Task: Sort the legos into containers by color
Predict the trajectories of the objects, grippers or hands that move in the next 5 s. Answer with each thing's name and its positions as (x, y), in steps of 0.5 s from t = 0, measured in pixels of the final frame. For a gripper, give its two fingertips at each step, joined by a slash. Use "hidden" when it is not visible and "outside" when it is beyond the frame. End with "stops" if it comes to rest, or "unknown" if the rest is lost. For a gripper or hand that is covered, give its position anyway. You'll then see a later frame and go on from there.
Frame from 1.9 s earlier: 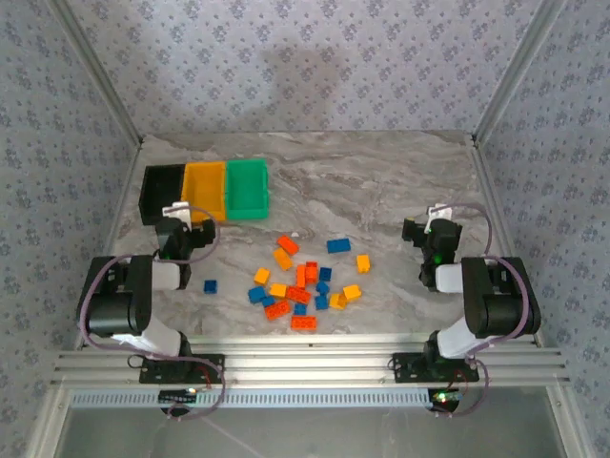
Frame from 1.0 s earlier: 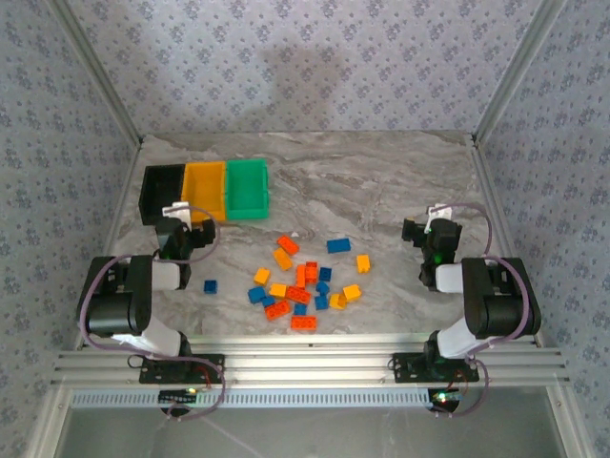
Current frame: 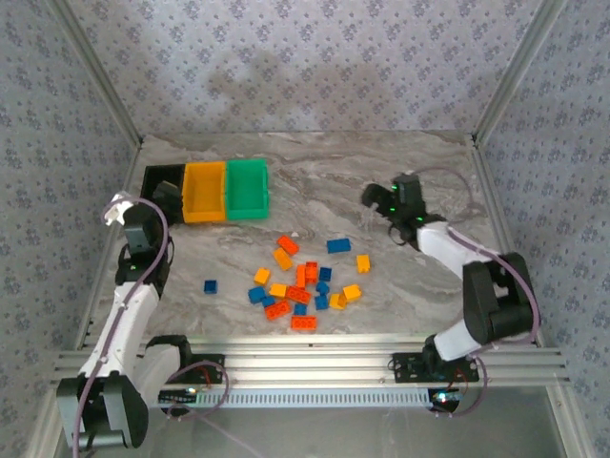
black bin: (162, 195) (162, 195) (170, 195) (207, 196) (245, 198) (262, 199) stops
yellow bin: (204, 192) (204, 192) (212, 192) (249, 195) (287, 198) (304, 200) stops
green bin: (247, 189) (247, 189) (254, 190) (292, 194) (330, 199) (347, 201) stops
robot's left gripper: (146, 215)/(164, 188) (163, 221)/(182, 194) (169, 223)/(187, 197) (173, 225)/(192, 200) (183, 224)/(203, 201) (195, 227)/(217, 206) (210, 229)/(236, 211) (213, 245)/(239, 227) (209, 254)/(237, 237) (199, 268)/(227, 249) (198, 279)/(224, 263)
robot's right gripper: (370, 193)/(397, 208) (272, 190)/(296, 194) (261, 188)/(275, 188) (279, 189)/(282, 189) (347, 199)/(350, 199) (364, 203)/(371, 203) (360, 227)/(383, 230) (354, 263)/(374, 266) (355, 255)/(364, 256) (342, 191)/(351, 193) (338, 188)/(359, 193)

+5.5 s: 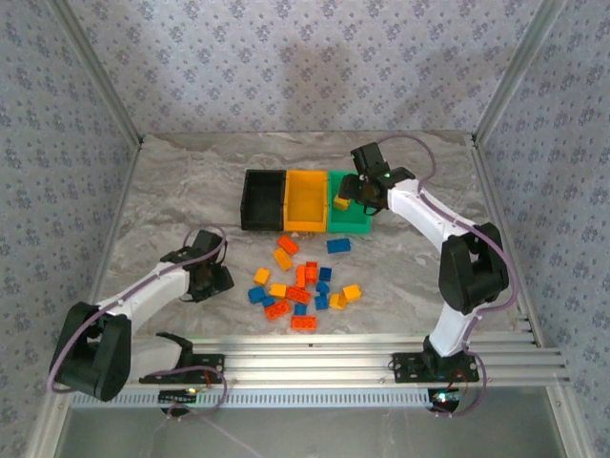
long blue brick: (338, 245) (338, 245) (338, 245) (338, 245) (338, 245) hidden hidden hidden hidden (262, 207) (268, 212)
robot's left gripper: (208, 291)/(225, 284) (215, 288)/(225, 284) (250, 200)/(258, 197) (255, 193)/(274, 187) (254, 187)/(286, 178) (229, 253)/(261, 245) (221, 259)/(252, 248) (218, 260)/(250, 249) (205, 269)/(236, 256) (205, 271)/(236, 258) (211, 271)/(243, 261)
robot's right gripper: (347, 191)/(368, 197) (352, 197)/(373, 203) (361, 217)/(381, 224) (363, 228)/(385, 236) (348, 248)/(371, 252) (331, 253)/(362, 255) (327, 247)/(356, 247) (334, 248)/(353, 248) (284, 214)/(303, 211) (244, 193)/(268, 190) (258, 194)/(285, 191)

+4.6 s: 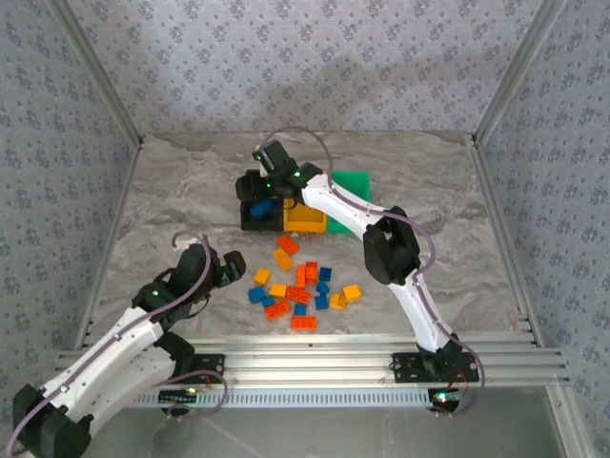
long yellow brick: (283, 259) (283, 259) (283, 259) (283, 259) hidden hidden hidden (340, 212) hidden hidden hidden
robot's left gripper: (205, 271)/(236, 259) (214, 269)/(246, 259) (216, 268)/(248, 259) (211, 272)/(243, 262) (209, 273)/(240, 262) (209, 274)/(240, 263) (210, 274)/(242, 263) (215, 268)/(246, 258) (219, 257)/(251, 248) (210, 253)/(243, 244) (208, 261)/(240, 252)
robot's right gripper: (242, 190)/(268, 187) (270, 200)/(297, 198) (293, 252)/(310, 248) (278, 258)/(293, 253) (279, 267)/(294, 261) (280, 264)/(290, 260) (295, 236)/(305, 234) (342, 207)/(352, 208) (328, 198)/(355, 200) (280, 250)/(305, 240) (280, 249)/(298, 239)

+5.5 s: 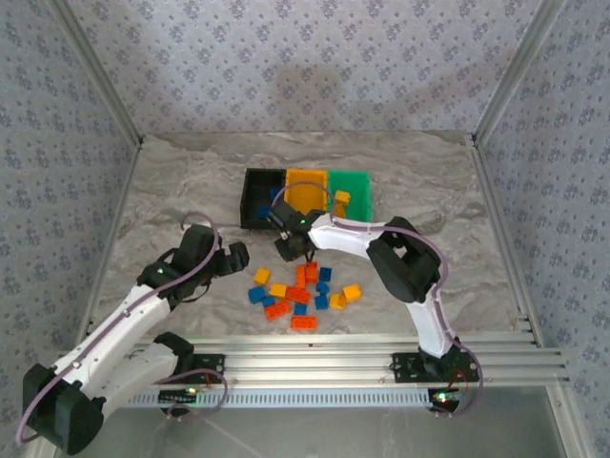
small yellow brick: (262, 276) (262, 276) (262, 276) (262, 276) hidden hidden hidden (352, 207) (355, 216) stops
small yellow brick: (352, 293) (352, 293) (352, 293) (352, 293) (352, 293) (352, 293) (352, 293) (352, 293) (356, 294) (365, 296) (367, 297)
robot's left gripper: (208, 262)/(240, 252) (209, 262)/(241, 252) (214, 265)/(246, 256) (243, 270)/(270, 269) (254, 275)/(270, 277) (270, 254)/(280, 254) (340, 185)/(348, 185) (343, 182)/(364, 183) (304, 210)/(336, 213) (254, 242)/(288, 243) (249, 240)/(283, 240)
robot's right gripper: (288, 251)/(296, 246) (296, 202)/(306, 200) (296, 192)/(320, 191) (314, 205)/(340, 205) (327, 215)/(353, 216) (343, 217)/(369, 221) (367, 236)/(394, 243) (365, 244)/(392, 251) (341, 271)/(368, 271) (349, 289)/(370, 289) (355, 288)/(382, 289)

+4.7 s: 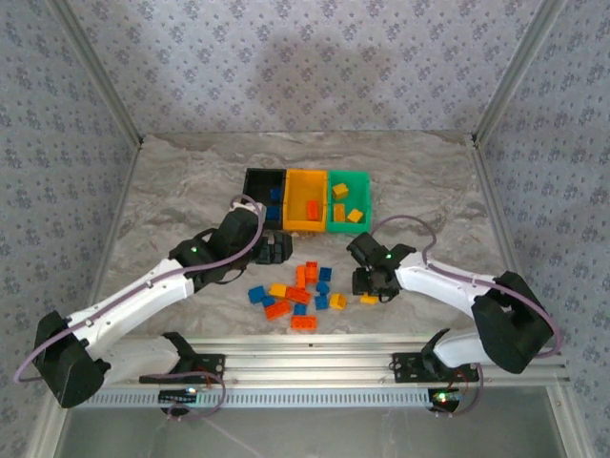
small yellow brick: (369, 297) (366, 298) hidden hidden (351, 200) hidden hidden hidden hidden (355, 198) (355, 198)
small blue brick: (256, 295) (256, 295) (256, 295) (256, 295) (256, 295) hidden hidden hidden hidden (267, 204) (267, 204)
robot's left gripper: (252, 242)/(286, 242) (247, 243)/(281, 242) (241, 247)/(275, 245) (232, 256)/(266, 252) (231, 263)/(263, 260) (241, 296)/(266, 295) (247, 296)/(262, 296) (244, 239)/(258, 235) (257, 192)/(272, 188) (257, 185)/(288, 177) (240, 248)/(272, 243)
robot's right gripper: (360, 288)/(380, 288) (358, 297)/(380, 298) (354, 261)/(368, 263) (347, 199)/(360, 202) (342, 189)/(366, 195) (343, 203)/(368, 209) (345, 203)/(370, 209) (349, 211)/(374, 217) (351, 226)/(376, 232) (329, 254)/(354, 256) (322, 274)/(342, 273)

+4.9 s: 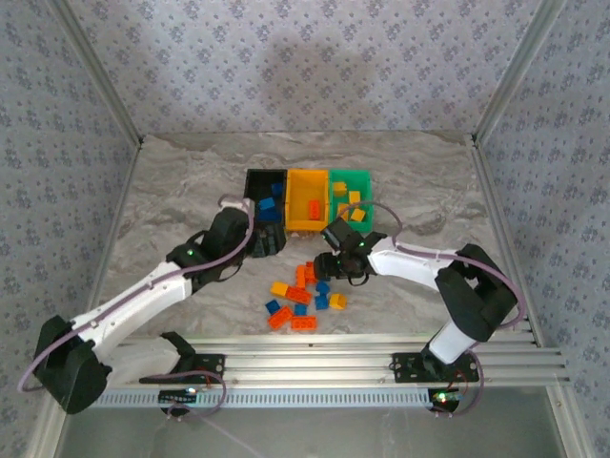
small blue brick: (325, 274) hidden hidden (331, 276) hidden hidden hidden (256, 215) stops
robot's left gripper: (248, 237)/(280, 232) (231, 258)/(262, 250) (229, 259)/(261, 251) (228, 261)/(260, 253) (225, 263)/(257, 255) (216, 265)/(249, 257) (216, 273)/(248, 266) (235, 274)/(266, 271) (267, 279)/(289, 284) (265, 277)/(280, 279) (248, 279)/(275, 281)
robot's right gripper: (321, 271)/(342, 270) (336, 272)/(357, 272) (328, 273)/(350, 273) (323, 265)/(346, 265) (335, 273)/(347, 273) (303, 224)/(313, 224) (250, 195)/(267, 193) (269, 195)/(294, 194) (311, 211)/(336, 213) (315, 209)/(340, 211) (318, 208)/(343, 211)

